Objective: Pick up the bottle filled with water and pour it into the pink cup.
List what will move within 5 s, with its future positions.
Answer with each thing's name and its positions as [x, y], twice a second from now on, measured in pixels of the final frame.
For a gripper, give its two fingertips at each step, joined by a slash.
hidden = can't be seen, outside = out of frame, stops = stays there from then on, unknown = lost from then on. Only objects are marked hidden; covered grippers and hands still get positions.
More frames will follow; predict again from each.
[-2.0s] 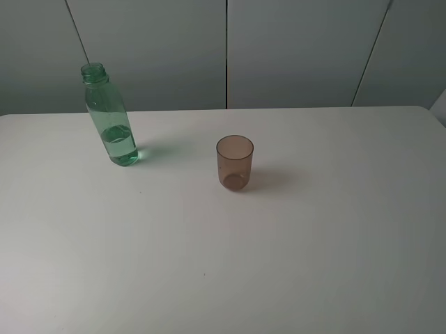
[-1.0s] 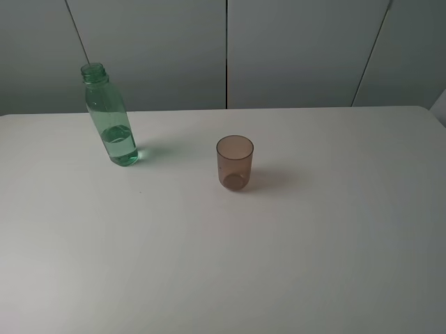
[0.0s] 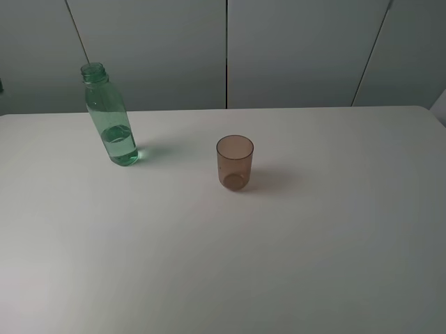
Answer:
black robot gripper: outside [42, 112]/[5, 104] [78, 136]/[30, 123] [90, 137]/[46, 126] [107, 140]/[65, 128] [115, 140]/[76, 125] [114, 138]/[79, 119] [119, 145]/[87, 125] [125, 143]/[95, 123] [130, 136]/[102, 116] [137, 134]/[109, 115]

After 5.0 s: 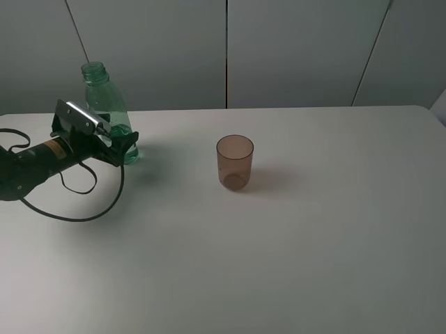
green translucent bottle: [111, 116] [113, 116] [115, 113] [119, 113] [130, 103] [147, 66] [168, 51] [193, 68] [205, 86] [211, 98] [214, 104]
black robot gripper: [138, 134]/[109, 115] [143, 130]/[114, 113] [147, 129]/[118, 112] [145, 127]/[121, 113] [156, 120]/[132, 103] [173, 86]/[152, 62] [191, 73]/[171, 43] [211, 89]/[193, 57] [216, 105]/[215, 68] [217, 111]/[222, 75] [215, 113]/[226, 78]

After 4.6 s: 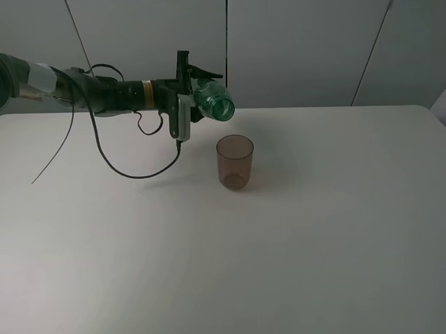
green translucent bottle: [212, 99] [214, 104] [215, 100] [215, 99] [217, 98] [218, 97] [219, 96] [219, 97] [220, 95] [222, 88] [224, 81]
black robot gripper: [217, 112]/[223, 76] [215, 112]/[226, 78] [216, 105]/[228, 73] [216, 104]/[229, 72] [217, 102]/[231, 72] [218, 100]/[232, 71] [218, 99]/[233, 70] [219, 98]/[234, 71] [219, 96]/[235, 70] [222, 88]/[238, 62] [226, 80]/[242, 55]

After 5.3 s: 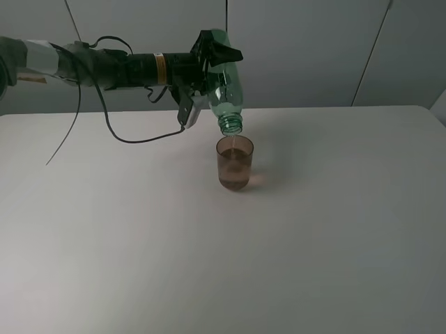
green translucent bottle: [224, 82] [228, 80] [228, 78] [222, 79] [171, 61] [116, 70] [89, 87] [97, 99] [100, 103] [109, 104] [110, 104]
black robot gripper: [226, 81]/[243, 56] [232, 79]/[248, 58] [233, 76]/[249, 57] [224, 85]/[231, 51] [190, 84]/[164, 65] [144, 88]/[111, 81] [118, 103]/[86, 97] [123, 114]/[93, 107] [127, 113]/[96, 110] [134, 116]/[104, 111] [135, 119]/[103, 113]

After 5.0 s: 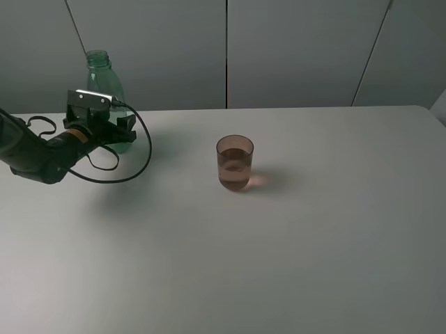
black robot gripper: [135, 118]/[103, 112] [138, 131]/[99, 121] [135, 135]/[93, 122] [116, 135]/[72, 114] [77, 115]/[28, 88] [47, 104]/[0, 78] outside outside outside outside outside

